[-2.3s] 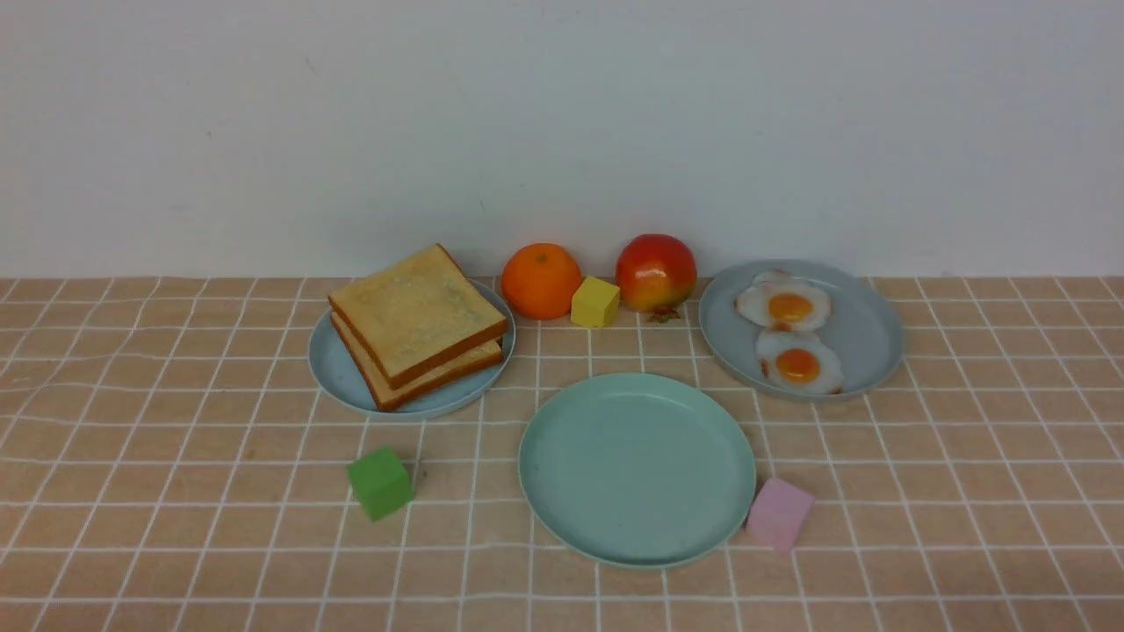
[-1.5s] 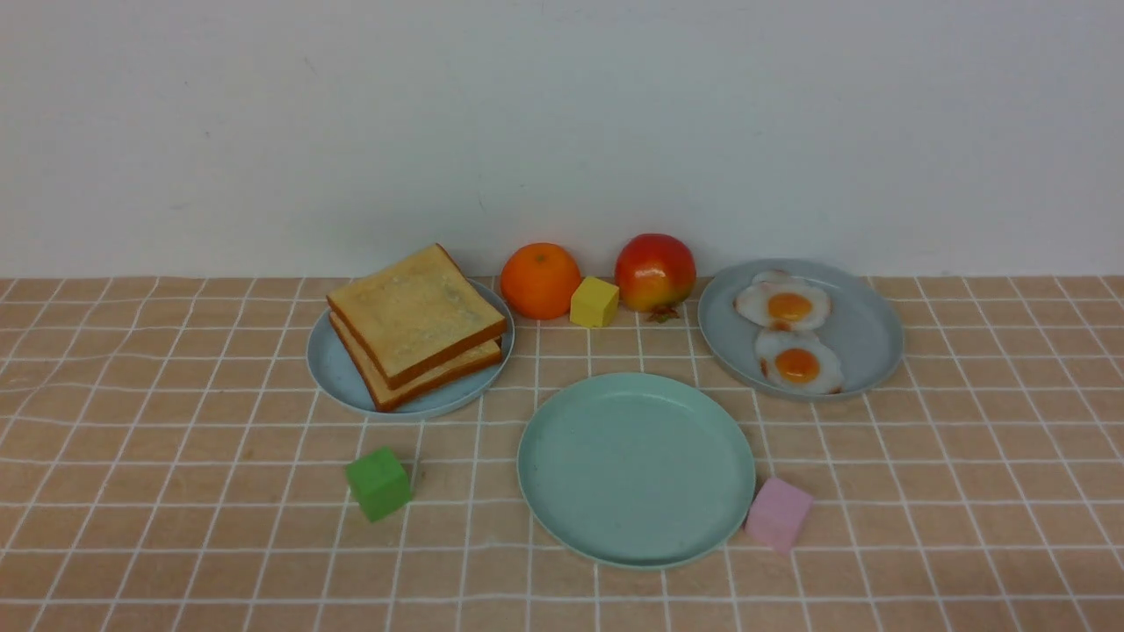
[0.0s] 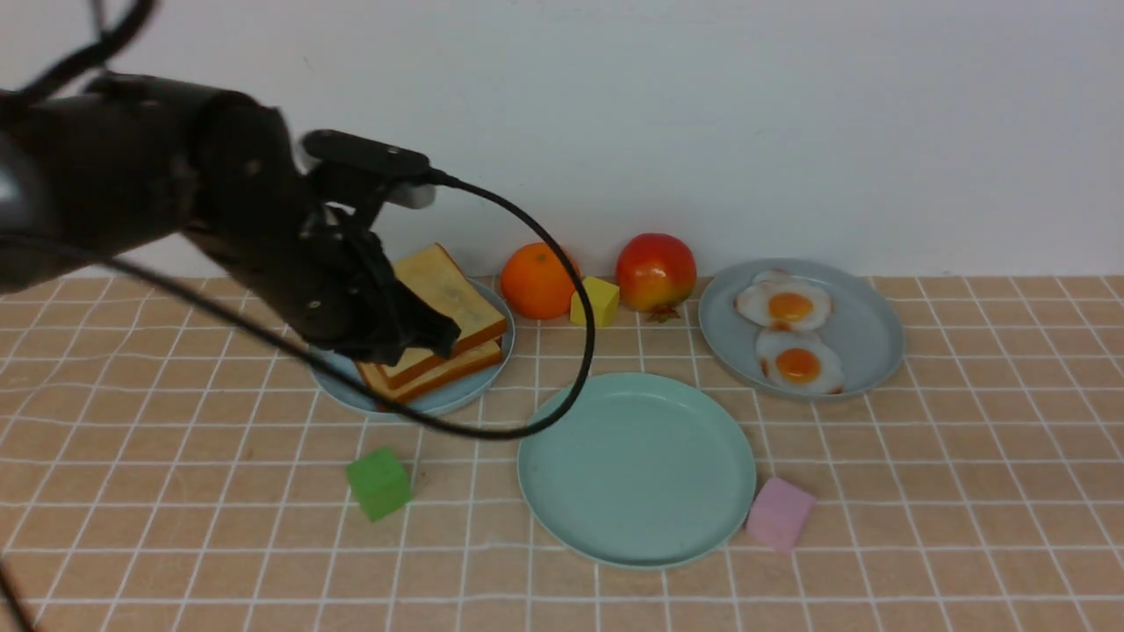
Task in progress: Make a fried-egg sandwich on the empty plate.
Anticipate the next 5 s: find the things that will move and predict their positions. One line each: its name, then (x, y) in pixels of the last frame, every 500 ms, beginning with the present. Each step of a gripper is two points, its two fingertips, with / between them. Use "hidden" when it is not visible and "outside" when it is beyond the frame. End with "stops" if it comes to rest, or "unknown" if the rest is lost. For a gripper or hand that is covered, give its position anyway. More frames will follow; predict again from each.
slice of toast: (418, 314) (418, 314) (416, 312) (474, 344) (629, 430) (643, 467) stops
robot's left gripper: (389, 351)/(389, 351) (411, 338)/(443, 369) (411, 331)/(437, 360) (405, 326)/(408, 328) (633, 453)/(635, 458) (653, 493)/(661, 511) (654, 366)/(693, 406) (529, 270)/(530, 270) (412, 370)/(412, 370) (425, 360)/(425, 360) (428, 366)/(429, 366)
robot's right gripper: outside outside outside outside outside outside outside (924, 362)/(960, 367) (826, 303)/(854, 316) (801, 294)/(834, 313) (796, 290)/(826, 310)

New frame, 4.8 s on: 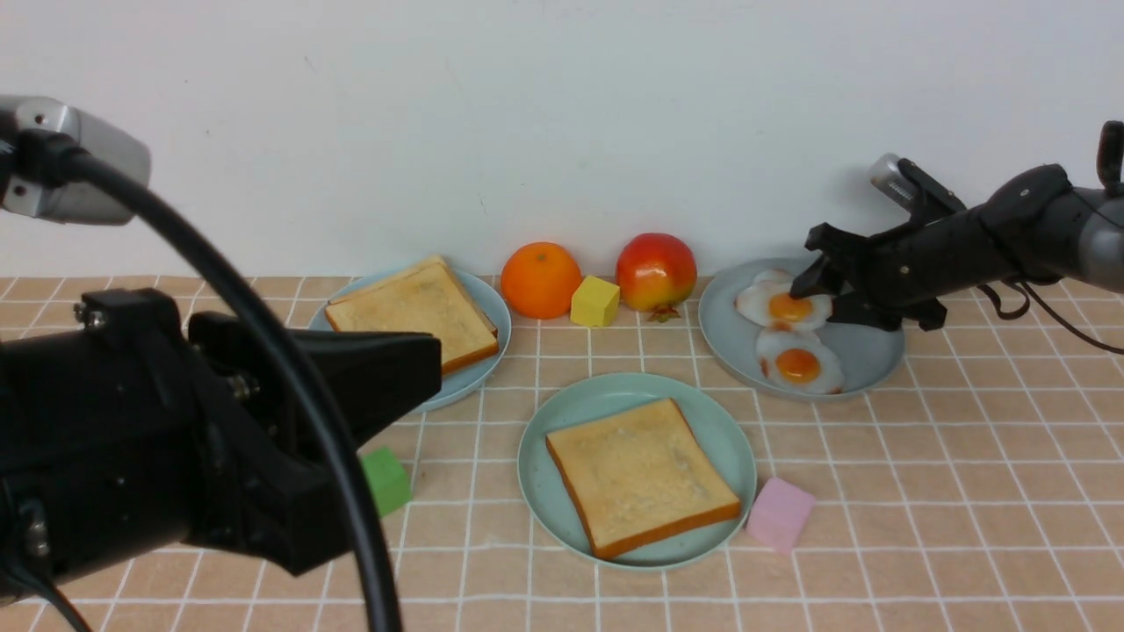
fried egg: (783, 304) (776, 305) (731, 339) (670, 391) (619, 447) (620, 463) stops
robot's left gripper: (427, 363)/(427, 363) (430, 368)/(430, 368) (426, 366)/(426, 366) (356, 433)/(356, 433) (347, 444)/(348, 445) (345, 478)/(347, 478) (466, 442)/(466, 442) (385, 349)/(393, 354) (395, 355)/(435, 385) (408, 376)/(416, 382) (402, 334)/(402, 334)
robot's right gripper: (796, 290)/(828, 312) (806, 295)/(817, 302) (828, 221)/(835, 225) (636, 380)/(644, 382) (636, 418)/(645, 421) (669, 392)/(710, 404) (961, 367)/(962, 366) (1022, 390)/(1022, 390) (1008, 401)/(1010, 400) (989, 403)/(992, 401) (991, 410)/(995, 408)

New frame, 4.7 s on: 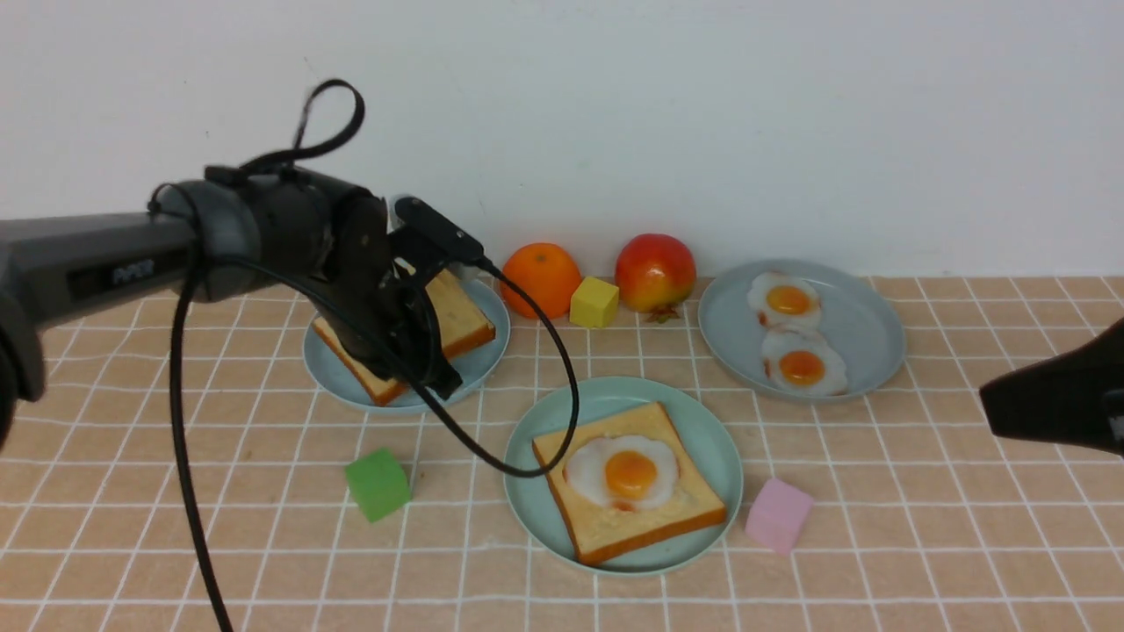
slice of toast: (404, 328) (393, 320) (474, 365) (554, 411) (618, 450) stops
robot's left gripper: (409, 369)/(409, 369) (398, 342)/(398, 342) (458, 307)/(459, 307) (618, 462)/(618, 462) (618, 491)/(618, 491) (612, 459)/(641, 506) (569, 232)/(569, 232) (238, 557)/(238, 558) outside outside outside
robot's right gripper: (991, 406)/(994, 404) (991, 410)/(996, 408) (1007, 399)/(1012, 396) outside outside outside outside outside outside outside outside

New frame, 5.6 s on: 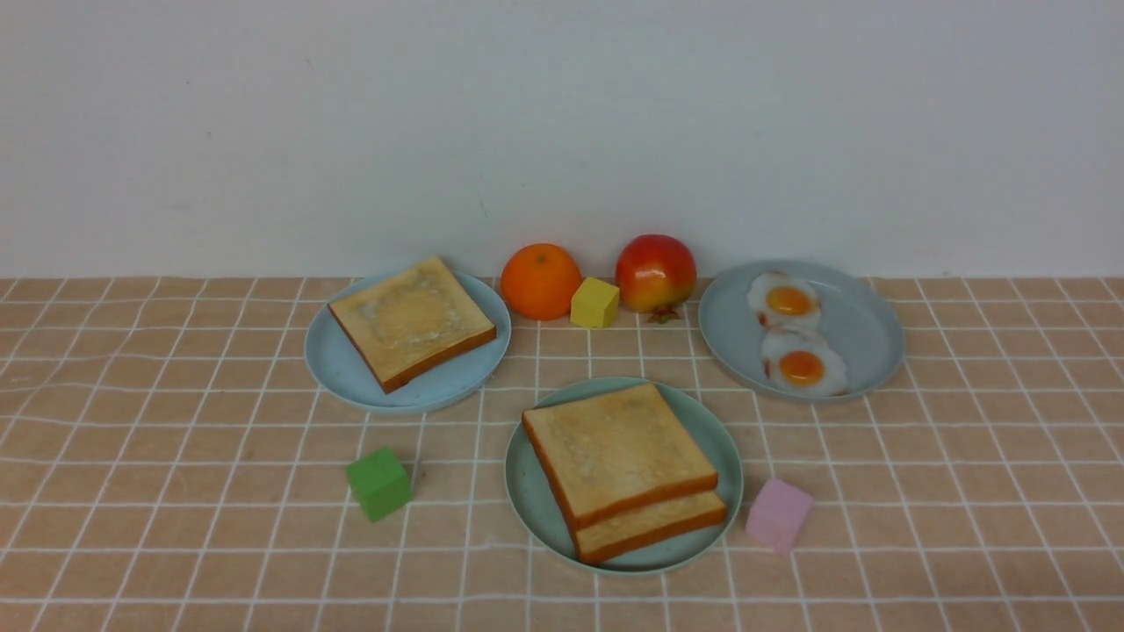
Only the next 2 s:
robot's left gripper: outside outside (53, 630)/(59, 630) outside outside

